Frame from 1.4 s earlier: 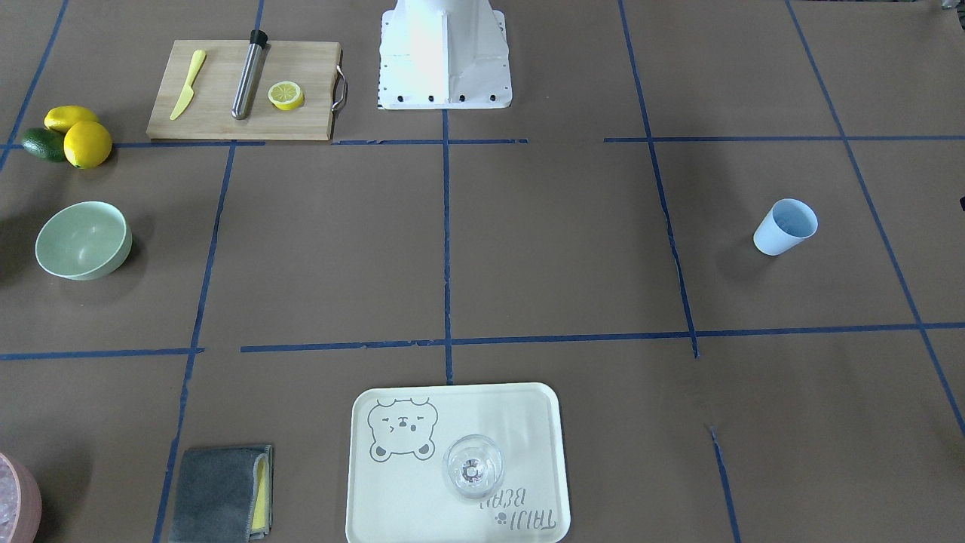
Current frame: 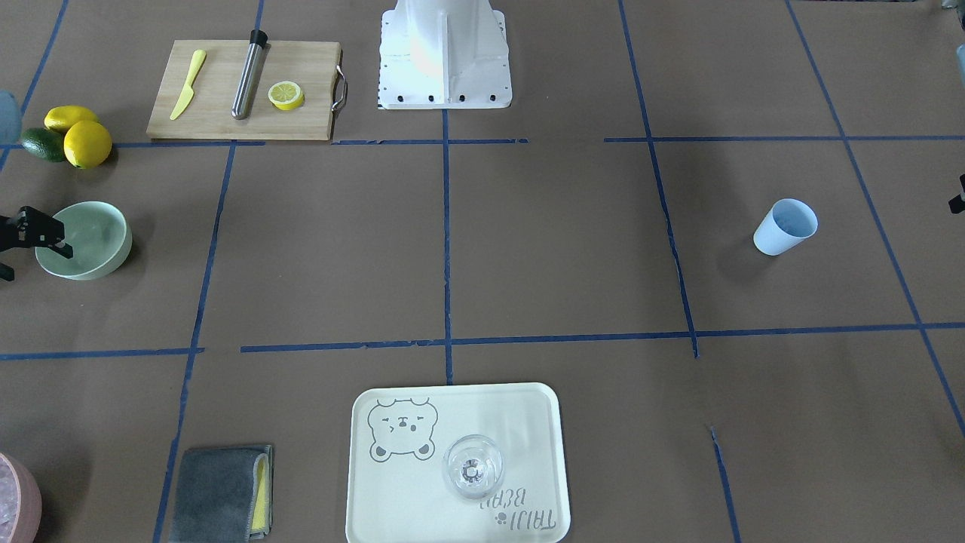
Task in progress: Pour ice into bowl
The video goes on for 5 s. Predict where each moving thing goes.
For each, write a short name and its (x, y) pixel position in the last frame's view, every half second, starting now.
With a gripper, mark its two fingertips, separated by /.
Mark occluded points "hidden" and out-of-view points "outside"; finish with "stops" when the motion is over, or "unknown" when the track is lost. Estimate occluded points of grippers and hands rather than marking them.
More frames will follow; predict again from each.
pale green bowl: (83, 241) (88, 248) (140, 255) (318, 263) (496, 270) (581, 241) stops
robot's left gripper: outside/(954, 208) outside/(952, 208) outside/(952, 208) outside/(951, 208) outside/(944, 209) outside/(938, 210) outside/(935, 210) outside/(926, 216) outside/(924, 221) outside/(926, 234) outside/(902, 251)
robot's right gripper: (69, 251)/(15, 272) (63, 263)/(33, 273) (73, 277)/(71, 278) (258, 296)/(256, 297) (459, 284)/(457, 285) (544, 252)/(542, 252) (546, 244)/(517, 247) (419, 251)/(359, 263) (122, 295)/(49, 324) outside outside

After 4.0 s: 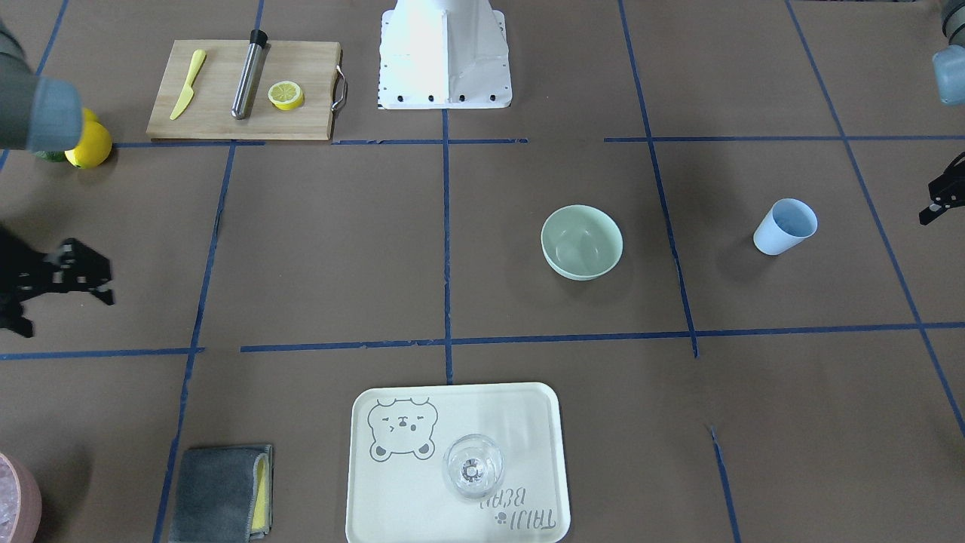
robot's left gripper: outside/(924, 221) outside/(926, 237) (962, 278)/(897, 250) (851, 246)/(795, 230) (829, 207)/(776, 195) (829, 200)/(776, 191) (811, 201)/(761, 193) (800, 217)/(751, 209) (801, 226)/(752, 219) (805, 239)/(754, 235) (806, 243)/(756, 240)
robot's right gripper: (103, 295)/(29, 324) outside outside stops

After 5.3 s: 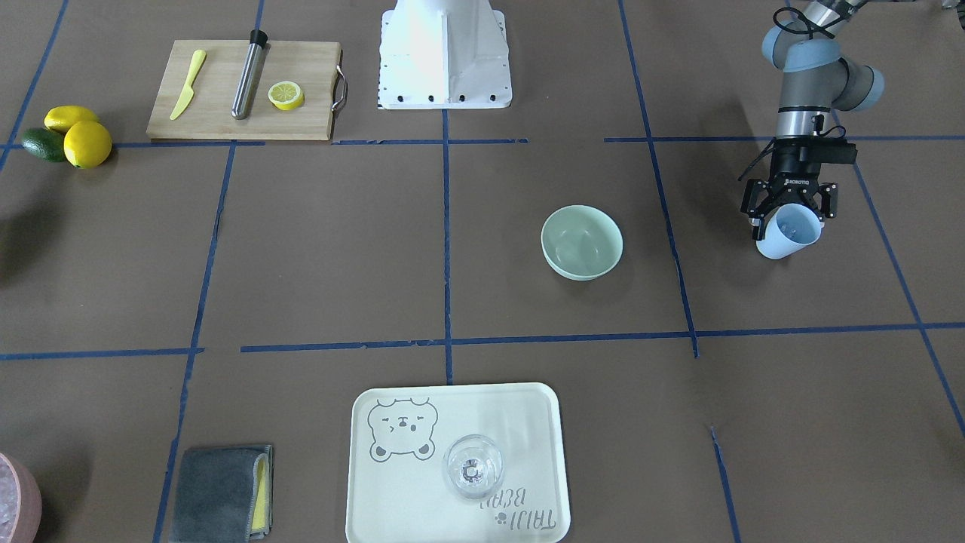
light blue cup: (789, 231) (785, 230) (781, 230) (776, 229) (757, 231) (737, 232) (714, 240) (686, 255) (669, 251) (656, 242) (645, 235)
ice cubes: hidden hidden hidden (776, 234) (757, 234) (739, 234) (714, 241) (684, 255) hidden hidden hidden
robot's left gripper: (808, 244)/(758, 241) (803, 246)/(759, 244) (796, 247)/(761, 245) (787, 247)/(751, 242) (768, 244)/(730, 235) (746, 251)/(707, 239) (735, 265)/(693, 257) (714, 277)/(676, 274) (668, 267)/(643, 267) (653, 249)/(646, 255) (652, 246)/(654, 253)

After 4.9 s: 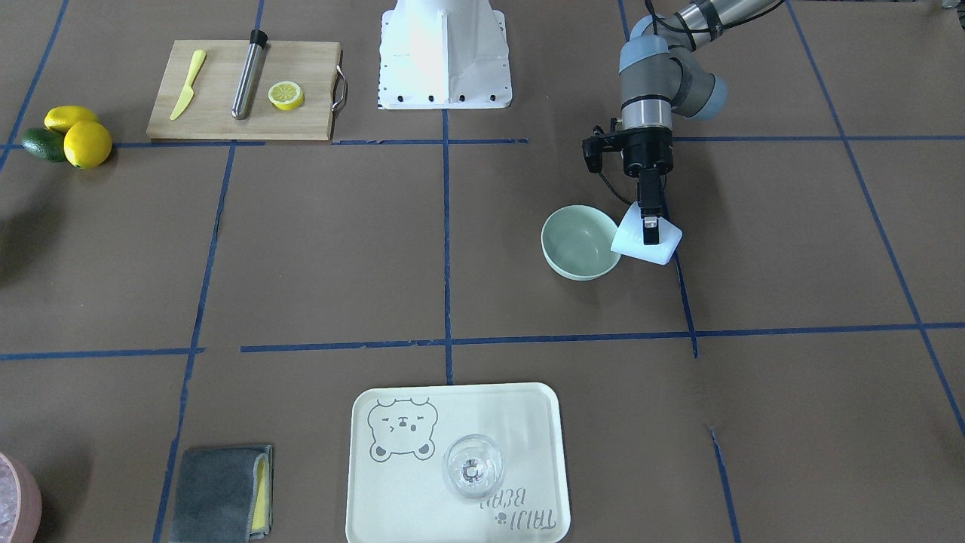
light blue cup: (645, 235) (644, 234) (642, 232) (638, 223) (627, 203) (607, 178) (587, 154) (583, 152) (609, 173) (647, 197) (727, 214)
robot's left gripper: (652, 246)/(653, 253) (646, 243)/(653, 250) (642, 242)/(652, 249) (643, 235)/(650, 244) (631, 212)/(623, 225) (607, 191)/(578, 191) (598, 179)/(560, 160) (588, 181)/(556, 153) (581, 197)/(548, 173) (661, 224)/(626, 207) (792, 239)/(753, 231)

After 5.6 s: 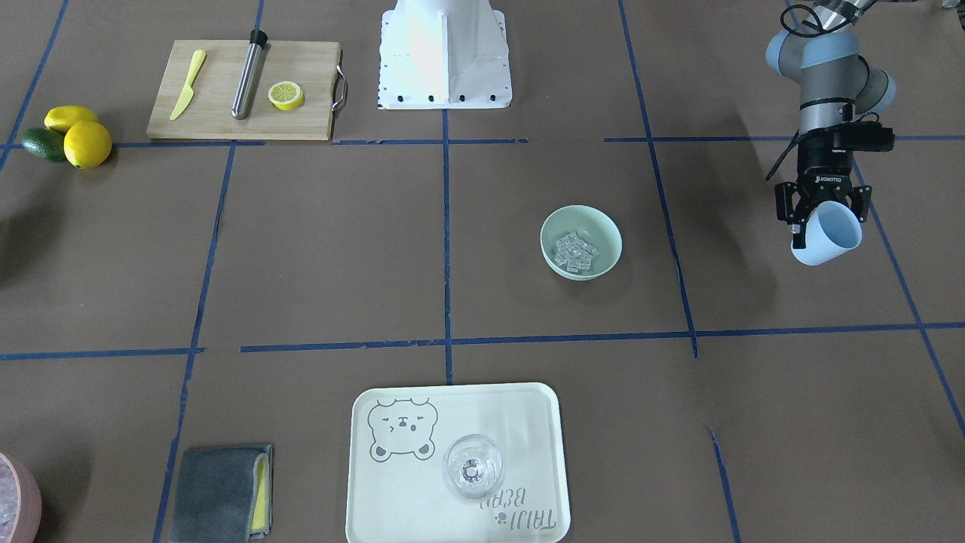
light blue cup: (826, 234) (811, 235) (799, 235) (792, 233) stops
robot's left gripper: (839, 252)/(801, 250) (833, 257)/(798, 257) (806, 249)/(772, 248) (807, 244)/(762, 242) (805, 235)/(754, 228) (832, 229)/(778, 219) (879, 234)/(817, 222) outside/(901, 215) outside outside outside
robot's right gripper: outside outside outside outside outside outside outside outside outside outside (121, 219)/(57, 237)

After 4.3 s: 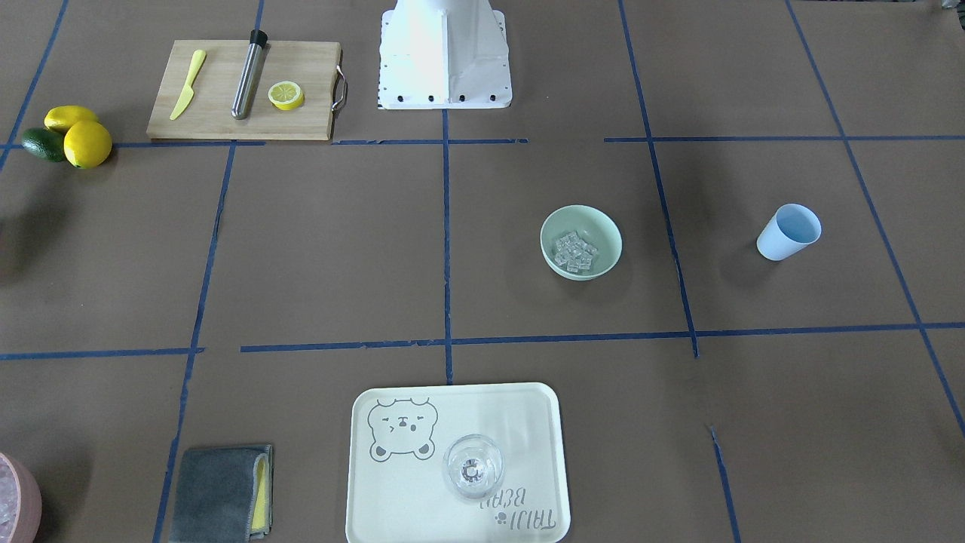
pale green bowl: (581, 243) (581, 243) (581, 243) (581, 243) (581, 243) (577, 243) (539, 250) (501, 256) (423, 264) (207, 275) (101, 245)
ice cubes: (574, 253) (574, 253) (574, 253) (574, 253) (574, 253) (571, 254) (537, 259) (503, 264) (430, 271) (221, 280) (118, 251)
robot's right gripper: outside (43, 226)/outside (273, 216)/(213, 228) (442, 228)/(385, 238) (550, 251)/(496, 260) (567, 248)/(520, 255) (553, 252)/(538, 254) (539, 256)/(536, 256) (391, 277)/(388, 278) (170, 296)/(167, 297) (63, 258)/(60, 258)

